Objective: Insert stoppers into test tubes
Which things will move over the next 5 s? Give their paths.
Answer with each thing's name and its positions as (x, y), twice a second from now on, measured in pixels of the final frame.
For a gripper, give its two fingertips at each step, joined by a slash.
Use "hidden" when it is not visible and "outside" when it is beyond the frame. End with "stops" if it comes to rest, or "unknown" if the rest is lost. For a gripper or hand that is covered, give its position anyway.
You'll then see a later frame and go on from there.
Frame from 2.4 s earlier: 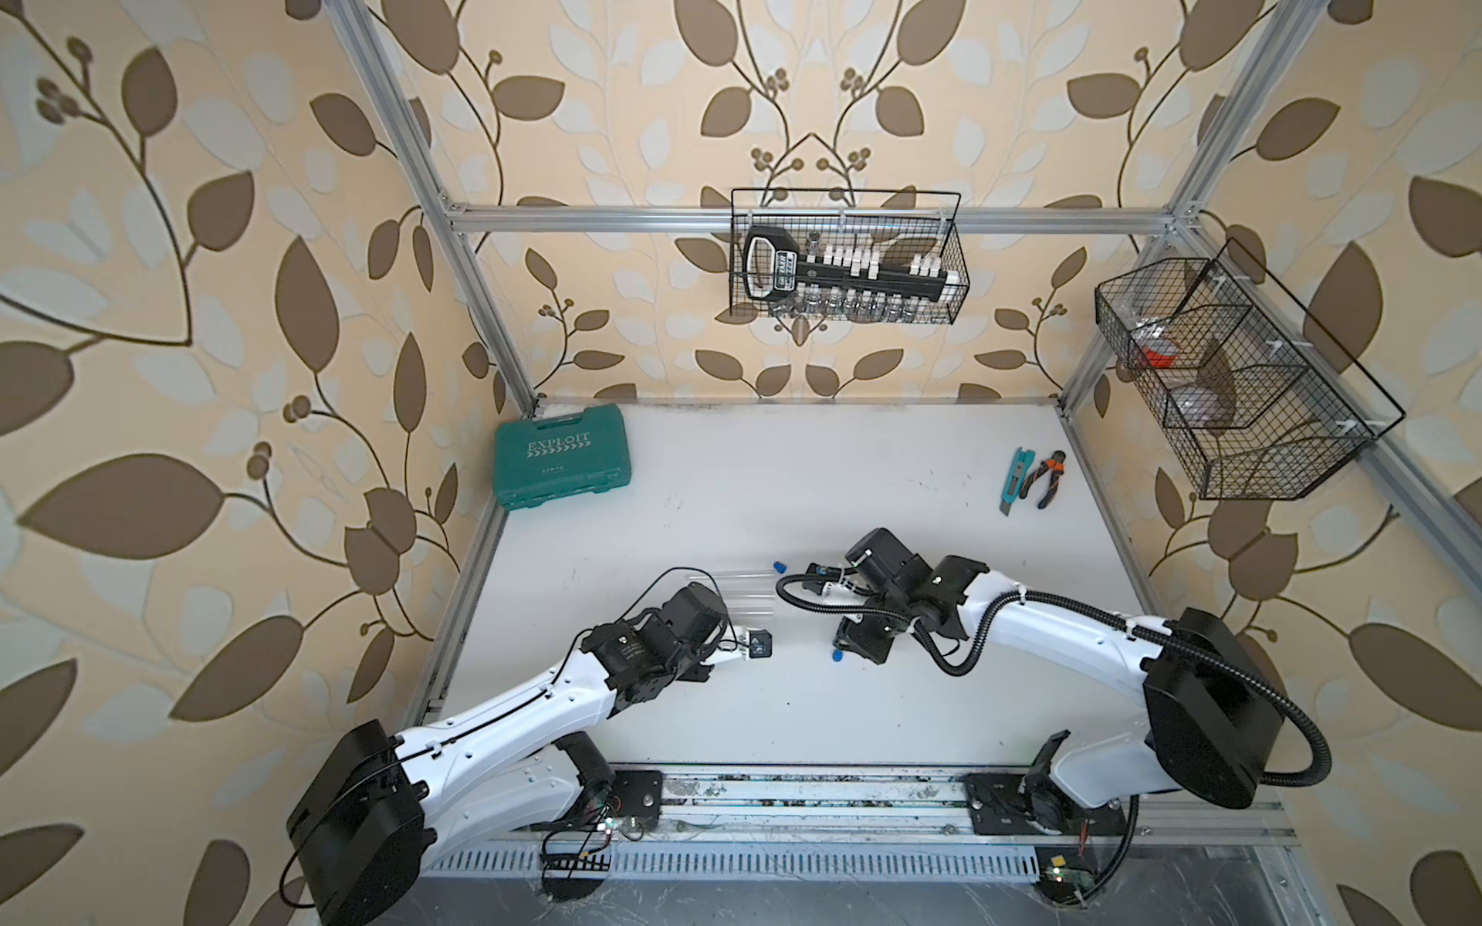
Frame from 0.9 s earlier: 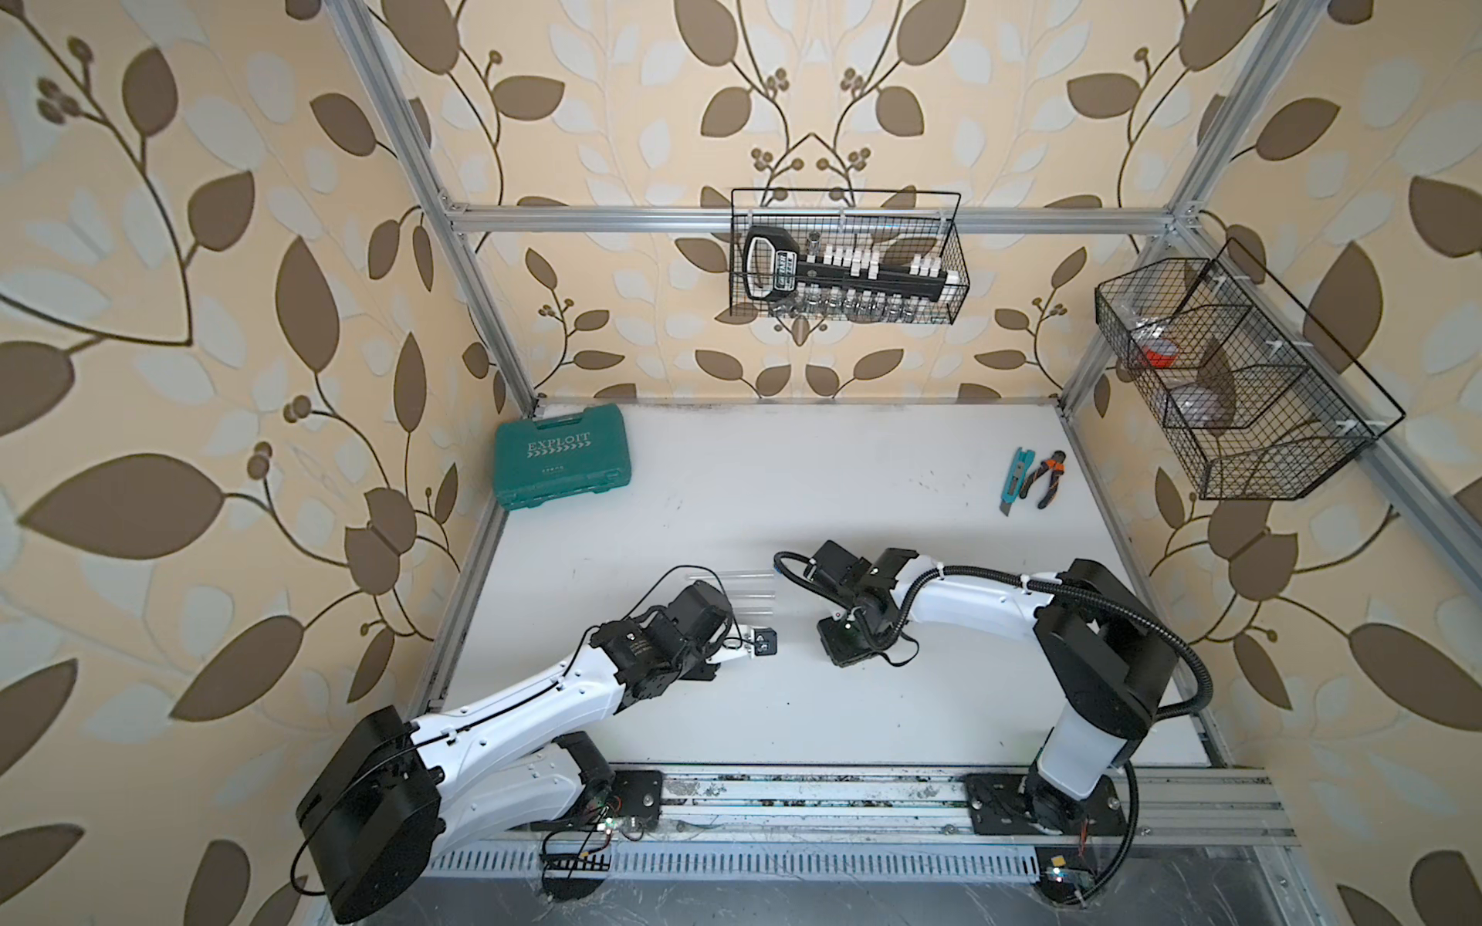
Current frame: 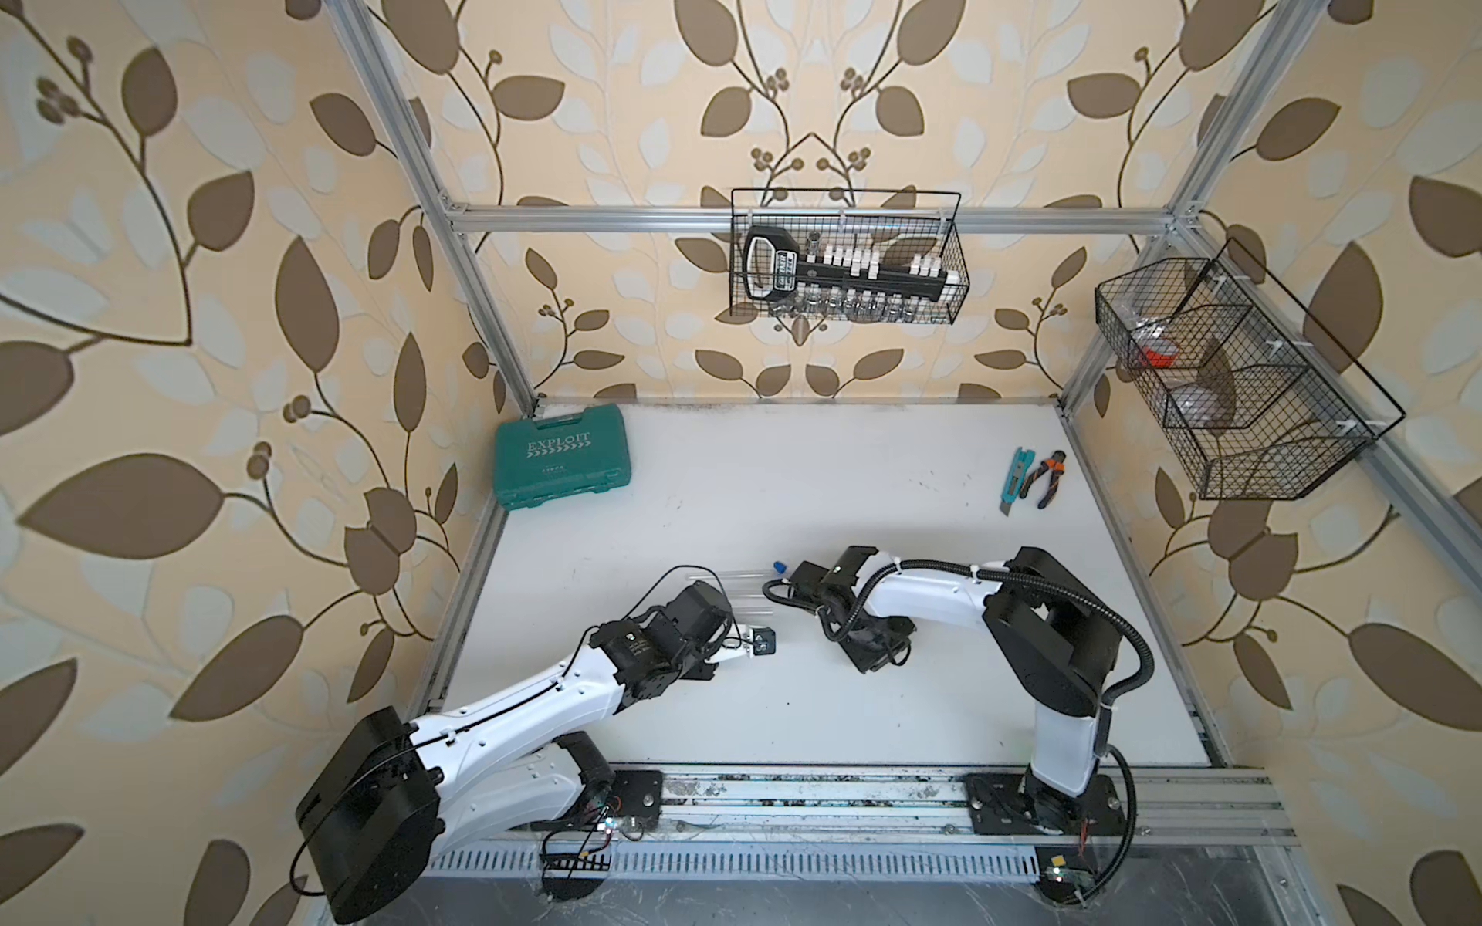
robot's right gripper: (886, 657)/(897, 648) (863, 662)/(877, 651) (876, 632)/(895, 627) (889, 606)/(905, 591) (881, 619)/(893, 604) (884, 615)/(892, 607) (888, 603)/(894, 600) (895, 612)/(903, 618) (889, 588)/(906, 597) (880, 575)/(895, 567) (875, 593)/(889, 584)

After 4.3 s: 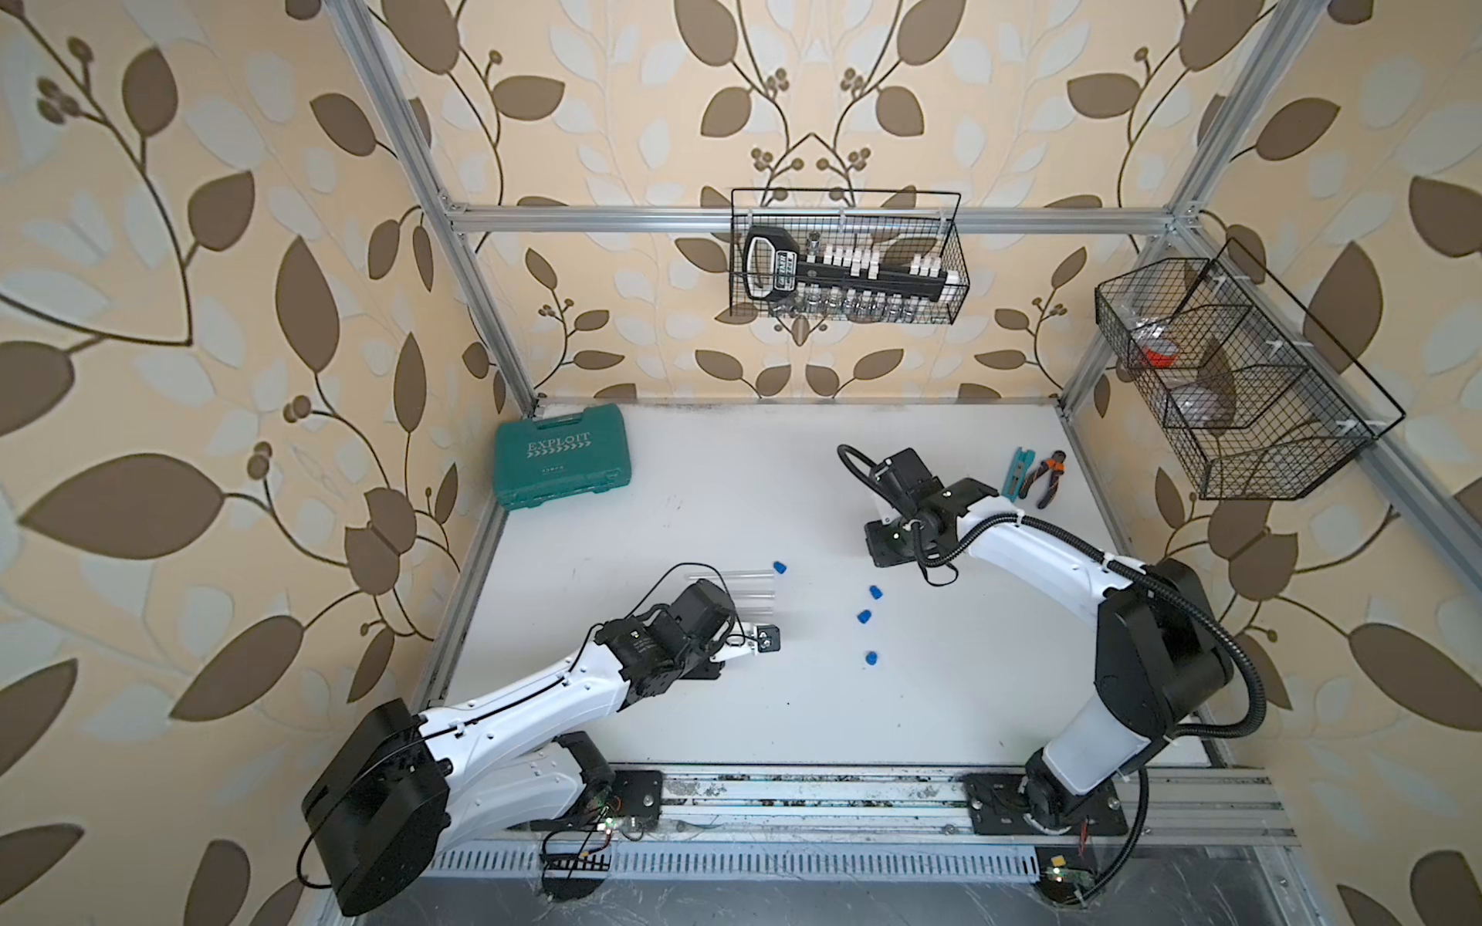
blue stopper: (875, 593) (875, 593) (875, 593) (875, 593) hidden hidden hidden hidden (846, 605) (829, 628) (823, 635)
robot's left gripper: (715, 623)/(715, 631) (715, 623)/(715, 631) (715, 625)/(715, 632) (715, 625)/(715, 633) (715, 625)/(715, 633) (715, 625)/(715, 633) (715, 626)/(715, 633) (717, 624)/(717, 632) (742, 612)/(741, 620) (755, 614)/(754, 622) (756, 613)/(755, 620)
robot's right gripper: (874, 553)/(892, 550) (873, 584)/(888, 575) (873, 594)/(887, 585) (870, 596)/(882, 589) (872, 600)/(882, 594) (875, 599)/(881, 594) (875, 597)/(879, 594) (868, 587)/(872, 584) (848, 611)/(852, 607) (825, 644)/(827, 640) (817, 650)/(820, 646)

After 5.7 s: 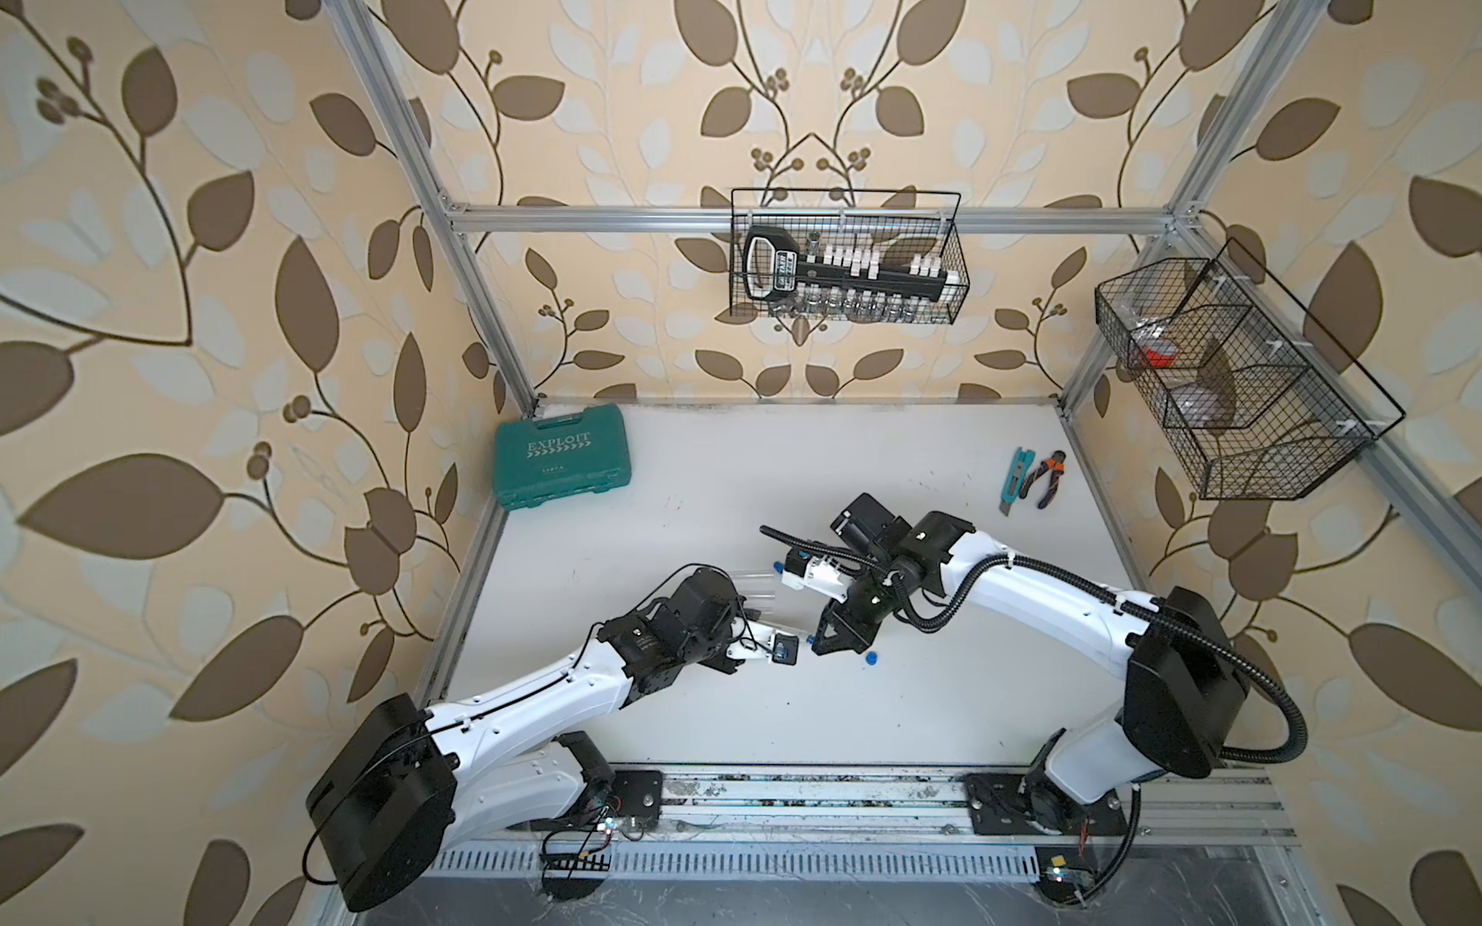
robot's left gripper: (755, 614)/(754, 622) (752, 620)/(750, 627) (754, 619)/(752, 626) (753, 611)/(751, 618) (754, 604)/(752, 611) (749, 610)/(747, 617) (743, 619)/(742, 627) (746, 624)/(746, 632) (748, 630)/(748, 638) (753, 640)/(753, 648) (820, 640)/(819, 649)
robot's right gripper: (815, 650)/(818, 646) (811, 653)/(813, 649) (811, 654)/(813, 650) (807, 653)/(809, 649) (805, 648)/(808, 645) (800, 645)/(802, 643) (795, 639)/(798, 637) (795, 631)/(797, 629) (795, 638)/(798, 636) (792, 644)/(796, 641) (753, 585)/(765, 575)

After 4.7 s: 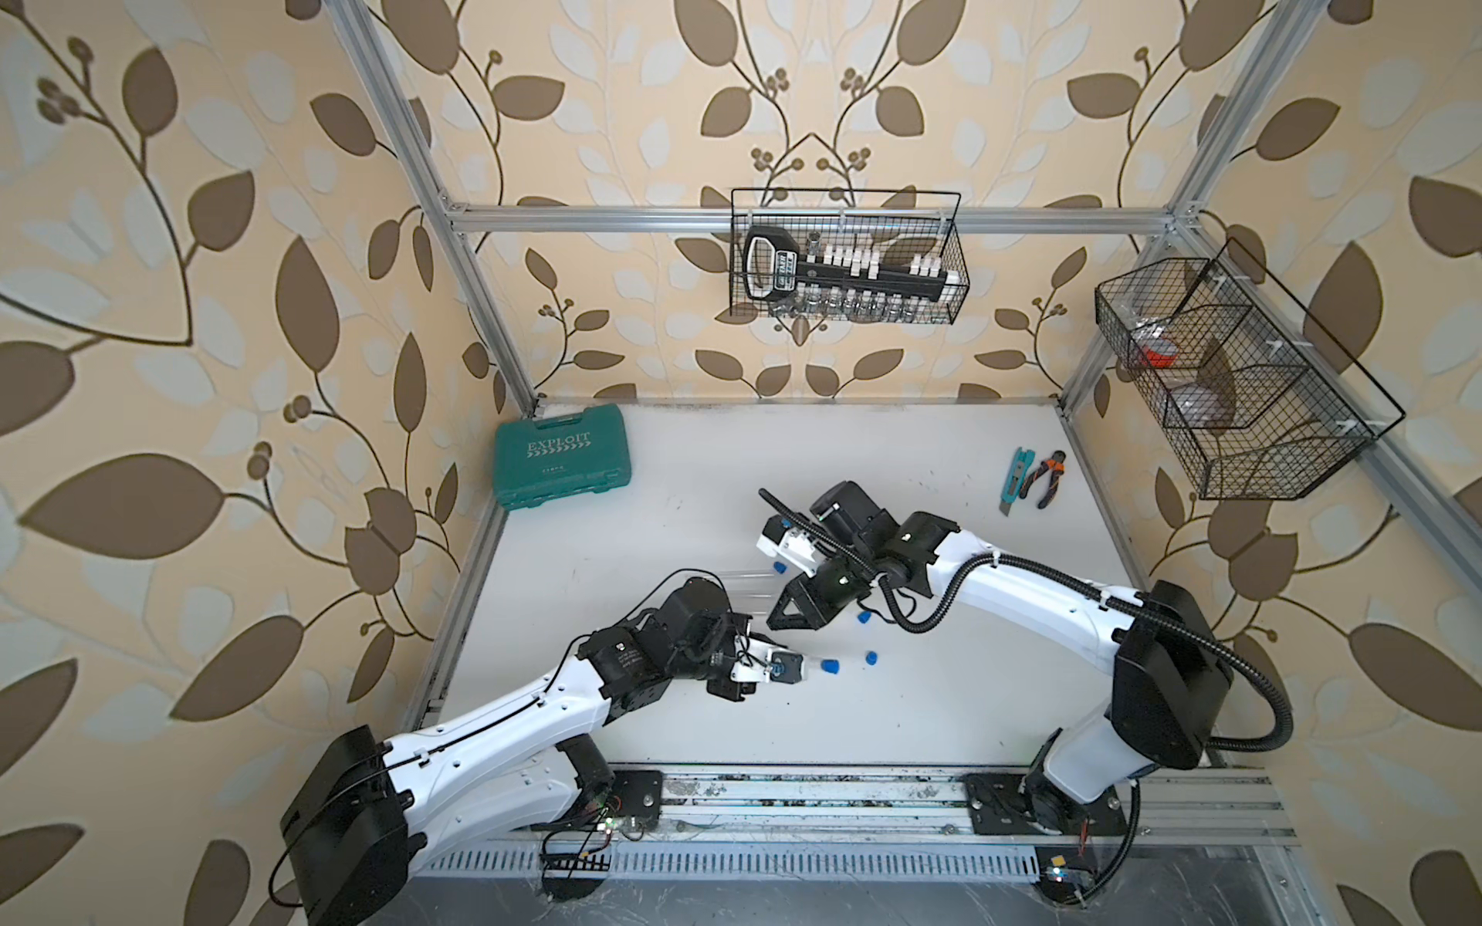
blue stopper: (829, 667) (833, 624) (837, 580) (835, 566) (830, 559) stops
clear test tube: (780, 662) (787, 631) (793, 599) (793, 591) stops
robot's left gripper: (785, 647)/(784, 656) (820, 642)/(819, 651) (801, 607)/(804, 615) (805, 616)/(807, 623) (808, 596)/(810, 604) (810, 578)/(813, 586) stops
robot's right gripper: (769, 622)/(775, 617) (769, 555)/(784, 544) (864, 515)/(878, 519) (859, 536)/(867, 543) (855, 542)/(860, 553) (841, 546)/(844, 557) (829, 541)/(831, 552) (825, 541)/(826, 551) (822, 542)/(823, 551) stops

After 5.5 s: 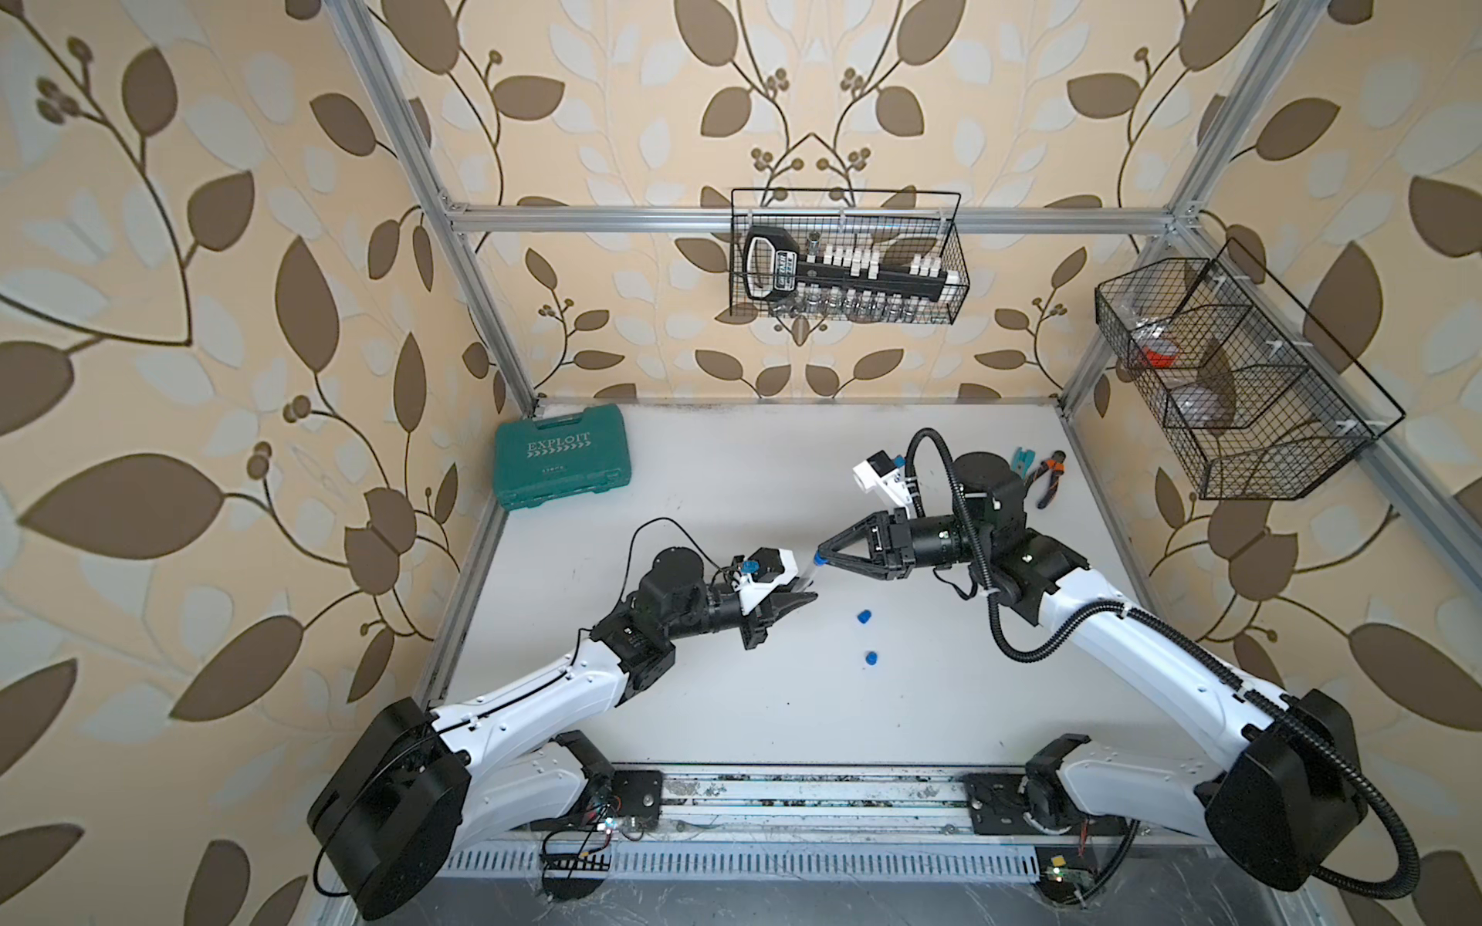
blue stopper: (820, 558) (820, 558) (817, 560) (817, 560) (819, 560) (820, 560) (826, 553) (834, 544) (822, 540) (810, 536) (801, 533)
clear test tube: (785, 590) (785, 590) (783, 593) (783, 593) (784, 591) (785, 590) (789, 583) (794, 574) (782, 558) (769, 543) (760, 531)
robot's left gripper: (811, 581)/(814, 589) (810, 580)/(813, 588) (807, 584)/(810, 591) (807, 583)/(810, 591) (811, 574)/(814, 582) (812, 577)/(815, 585) (809, 580)/(812, 588) (810, 575)/(813, 582) (775, 537)/(777, 544) (752, 529)/(752, 535) (753, 535)/(753, 540)
robot's right gripper: (820, 554)/(821, 559) (819, 555)/(821, 559) (816, 559)/(819, 563) (819, 558)/(821, 563) (819, 552)/(819, 556) (820, 558)/(819, 563) (821, 558)/(822, 564) (875, 471)/(858, 489) (908, 516)/(942, 533) (909, 536)/(947, 548) (902, 543)/(937, 556)

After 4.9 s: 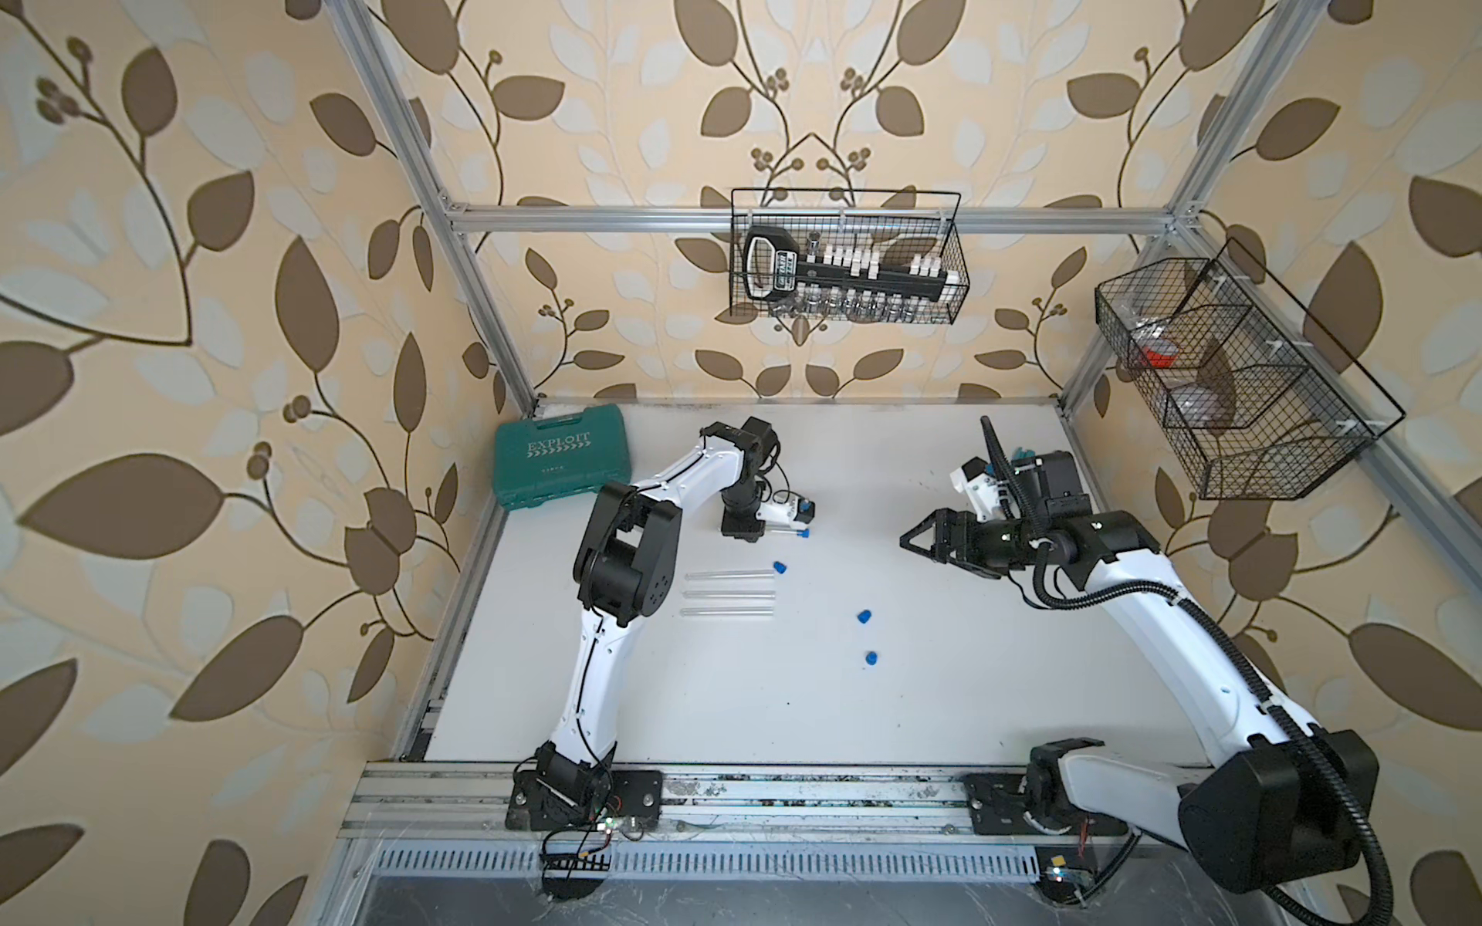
robot's left gripper: (753, 534)/(752, 540) (755, 532)/(754, 541) (759, 525)/(757, 540) (758, 454)/(762, 475) (741, 502)/(760, 526) (735, 578)/(742, 603) (725, 606)/(725, 626) stops
robot's right gripper: (903, 542)/(938, 555) (902, 547)/(938, 559) (902, 548)/(937, 561) (908, 544)/(943, 554) (918, 513)/(955, 522) (929, 496)/(970, 505) (929, 518)/(969, 527) stops

